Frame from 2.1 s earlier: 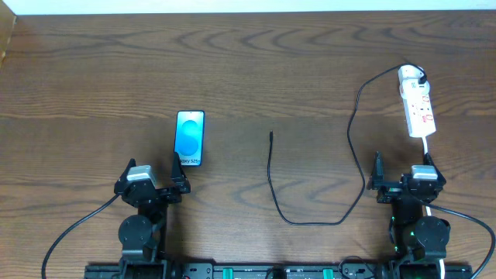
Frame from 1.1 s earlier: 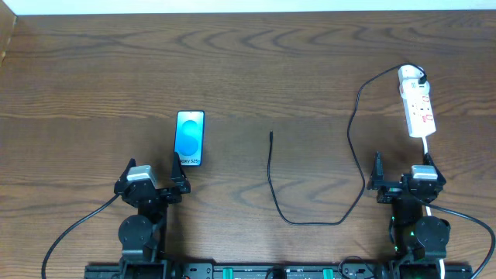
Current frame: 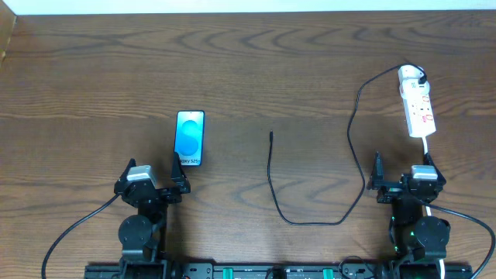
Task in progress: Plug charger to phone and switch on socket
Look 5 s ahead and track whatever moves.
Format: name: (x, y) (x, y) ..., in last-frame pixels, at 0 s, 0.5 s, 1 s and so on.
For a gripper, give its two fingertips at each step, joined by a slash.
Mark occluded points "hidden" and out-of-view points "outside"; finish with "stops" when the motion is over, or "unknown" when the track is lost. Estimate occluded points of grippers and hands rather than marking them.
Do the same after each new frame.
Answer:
robot's left gripper: (136, 160)/(176, 155) (136, 160)/(176, 155) (136, 160)/(176, 155) (136, 160)/(176, 155) (136, 160)/(176, 155) (141, 165)/(180, 161) (133, 148)/(176, 145) (133, 118)/(176, 115) (137, 109)/(179, 106) (139, 110)/(179, 107) (150, 115)/(188, 112)

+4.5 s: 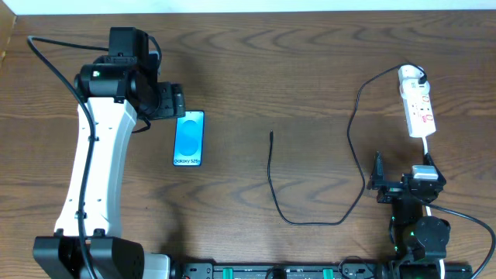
robot's left gripper: (139, 110)/(179, 107) (150, 115)/(188, 112) (158, 121)/(194, 119) (169, 122)/(204, 121) (171, 129)/(205, 129) (172, 136)/(206, 135) (174, 136)/(206, 136) stops

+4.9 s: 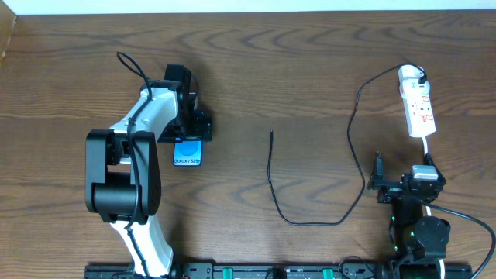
blue-screen smartphone: (189, 138) (189, 138) (189, 138) (189, 138) (189, 138) (189, 138) (189, 138) (189, 138) (189, 140) (189, 137) (198, 133)
robot's left gripper: (174, 140)/(206, 139) (174, 140)/(207, 139) (175, 139)/(205, 139) (176, 139)/(204, 139) (177, 139)/(203, 139) (178, 139)/(202, 138) (178, 139)/(202, 138) (178, 139)/(202, 138) (178, 141)/(202, 141) (177, 139)/(201, 139) (186, 132)/(211, 130)

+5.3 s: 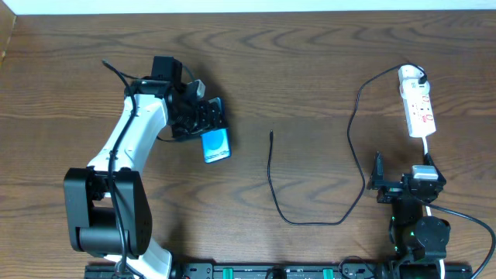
blue-screen smartphone: (213, 130) (239, 128) (250, 122) stops
robot's left gripper: (206, 134)/(227, 125) (237, 136)/(247, 111) (250, 132)/(253, 101) stops

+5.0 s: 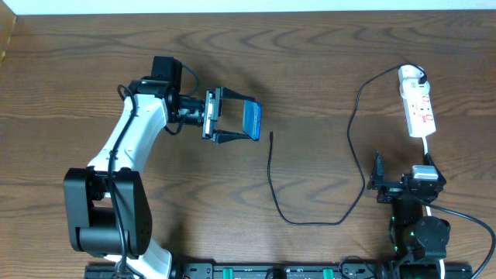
blue-screen smartphone: (251, 120) (246, 111) (240, 96) (239, 84) (237, 82) (236, 81) (235, 82) (233, 87) (236, 91) (241, 98) (252, 101)
robot's left gripper: (250, 132)/(253, 101) (243, 119)/(248, 91) (237, 101)/(243, 76) (235, 90)/(241, 65) (234, 87)/(238, 62) (233, 87)/(237, 61) (231, 94)/(235, 67) (228, 96)/(232, 70) (234, 106)/(238, 79) (237, 109)/(240, 82) (251, 114)/(254, 87)
robot's right gripper: (378, 153)/(423, 155) (378, 153)/(423, 155) (378, 153)/(423, 155) (381, 147)/(429, 148) (387, 138)/(439, 137) (358, 80)/(403, 64) (317, 64)/(338, 41) (289, 74)/(303, 73) (262, 96)/(274, 94) (262, 102)/(277, 100) (261, 105)/(276, 101)

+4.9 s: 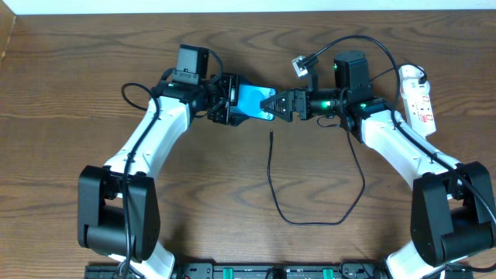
blue-screen smartphone: (250, 101) (257, 103) (263, 102) (266, 103) (271, 105) (271, 105) (271, 105) (279, 103) (300, 85) (301, 63) (286, 61)
robot's left gripper: (248, 113)/(251, 86) (254, 115)/(257, 88) (262, 114)/(265, 87) (264, 116)/(267, 88) (266, 117)/(269, 89) (267, 117)/(269, 90) (266, 117)/(269, 89) (267, 119)/(271, 85) (271, 97)/(278, 63) (265, 81)/(276, 49) (260, 69)/(269, 36)
robot's right gripper: (261, 105)/(276, 102) (263, 107)/(280, 105) (261, 109)/(279, 107) (263, 109)/(275, 108) (266, 108)/(273, 108) (268, 108)/(272, 107) (270, 107)/(272, 107) (276, 104)/(276, 104) (306, 88)/(306, 88) (309, 63)/(309, 63) (287, 61)/(287, 61)

